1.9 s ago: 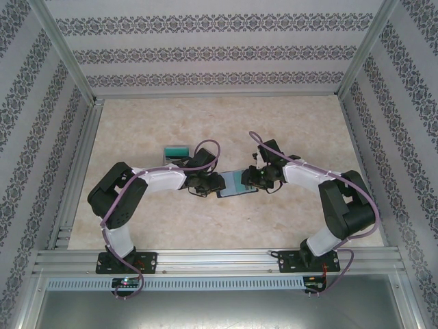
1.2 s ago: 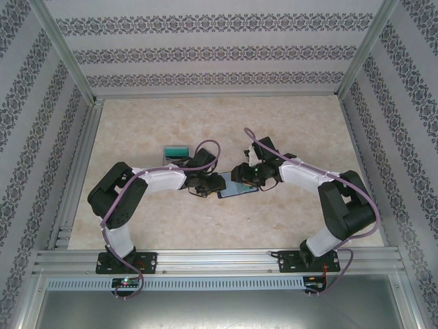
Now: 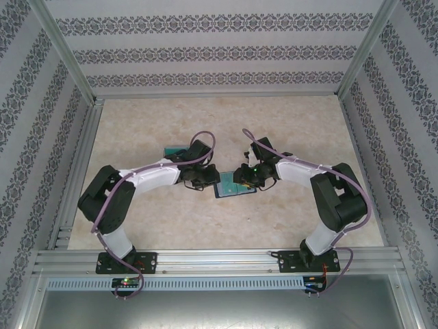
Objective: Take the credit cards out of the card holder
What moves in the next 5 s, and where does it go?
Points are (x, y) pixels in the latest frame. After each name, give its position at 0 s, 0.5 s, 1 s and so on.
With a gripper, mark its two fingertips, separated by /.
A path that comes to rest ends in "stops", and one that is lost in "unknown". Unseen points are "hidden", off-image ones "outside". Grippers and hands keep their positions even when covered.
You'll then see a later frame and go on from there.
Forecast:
robot's left gripper: (215, 182)/(218, 181) (218, 186)/(220, 185) (218, 188)/(220, 187) (219, 188)/(221, 187) (219, 187)/(221, 187) (220, 188)/(221, 188) (223, 182)/(225, 181) (225, 185)/(226, 185) stops
robot's right gripper: (234, 182)/(240, 183) (233, 180)/(238, 182) (232, 182)/(238, 184) (232, 183)/(236, 184) (235, 183)/(236, 183) (239, 183)/(239, 183) (239, 183)/(239, 183) (237, 182)/(240, 184) (237, 182)/(240, 184) (237, 183)/(237, 183) (243, 182)/(243, 182)

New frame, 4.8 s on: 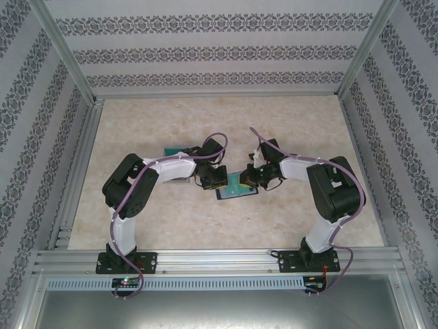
teal credit card: (237, 182) (235, 183) (235, 184) (235, 184) (235, 184) (238, 183) (244, 179) (240, 162) (205, 146) (184, 146) (174, 149)
robot's left gripper: (224, 186)/(225, 186) (222, 186)/(226, 185) (220, 187)/(223, 186) (220, 189)/(222, 188) (220, 189)/(222, 189) (221, 189)/(221, 189) (221, 189)/(221, 189) (204, 168)/(223, 163) (145, 164)/(167, 150) (116, 186)/(138, 170) (108, 199)/(129, 181)
robot's right gripper: (239, 183)/(240, 183) (242, 183)/(242, 183) (235, 180)/(239, 182) (233, 183)/(238, 185) (233, 184)/(236, 185) (239, 183)/(239, 183) (249, 175)/(249, 176) (248, 161)/(248, 161) (209, 144)/(210, 144) (180, 139)/(180, 139) (177, 146)/(177, 146)

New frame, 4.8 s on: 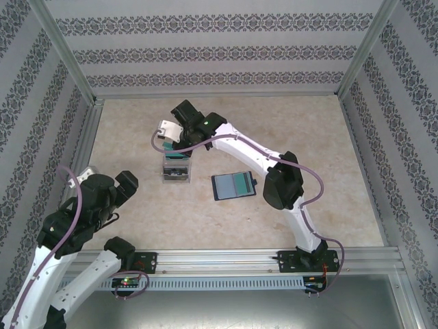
robot's left gripper: (109, 196)/(131, 178) (107, 202)/(128, 183) (106, 204)/(127, 185) (106, 205)/(127, 186) (105, 206)/(127, 187) (117, 202)/(139, 186) (154, 183)/(174, 172) (204, 186)/(218, 182) (223, 185)/(231, 182) (228, 185)/(235, 183) (229, 187)/(236, 184)
robot's right gripper: (177, 145)/(177, 145) (178, 149)/(178, 149) (179, 152)/(179, 152) (179, 155)/(180, 150) (179, 152)/(181, 144) (183, 146)/(187, 138) (227, 144)/(236, 141) (246, 174)/(250, 174) (249, 184)/(250, 184) stops

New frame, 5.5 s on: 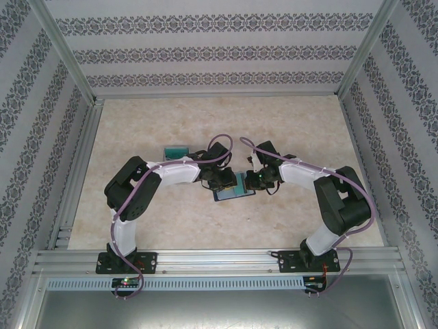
teal card with black stripe: (240, 184) (239, 184) (238, 184) (237, 184) (237, 184) (233, 185) (230, 186) (226, 187) (221, 183) (218, 175) (219, 171)
robot's left gripper: (232, 187)/(235, 186) (234, 185)/(237, 184) (232, 187)/(235, 186) (228, 188)/(232, 187) (229, 189)/(233, 188) (233, 189)/(234, 188) (226, 190)/(226, 190) (220, 190)/(220, 190) (218, 188)/(219, 188) (216, 178)/(217, 178) (221, 177)/(222, 177)
robot's right gripper: (248, 186)/(249, 186) (247, 187)/(248, 187) (247, 187)/(248, 187) (247, 187)/(248, 187) (247, 187)/(248, 187) (247, 187)/(248, 187) (247, 187)/(248, 188) (246, 187)/(248, 187) (245, 182)/(252, 182) (240, 162)/(260, 165) (236, 159)/(251, 167)

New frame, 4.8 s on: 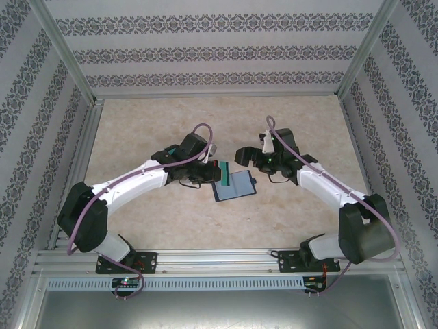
robot's left gripper: (220, 177)/(221, 177) (214, 172)/(214, 172) (180, 161)/(180, 161) (173, 153)/(173, 153) (173, 154)/(173, 154) (171, 159)/(171, 159) (173, 155)/(173, 156) (173, 153)/(173, 153) (173, 152)/(173, 153) (172, 150)/(172, 150) (170, 149)/(170, 150)
robot's right gripper: (236, 158)/(253, 164) (238, 157)/(253, 165) (239, 157)/(255, 163) (243, 154)/(258, 160) (245, 152)/(260, 159) stops

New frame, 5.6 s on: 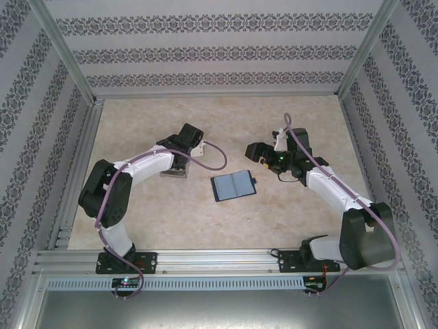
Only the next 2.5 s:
robot's left gripper: (174, 144)/(175, 149) (172, 140)/(174, 146) (159, 128)/(174, 141) (107, 167)/(133, 160) (106, 170)/(129, 162) (120, 156)/(143, 152)
robot's right gripper: (246, 153)/(261, 161) (247, 153)/(262, 162) (251, 153)/(268, 161) (279, 149)/(303, 154) (290, 147)/(315, 150) (284, 150)/(307, 151)

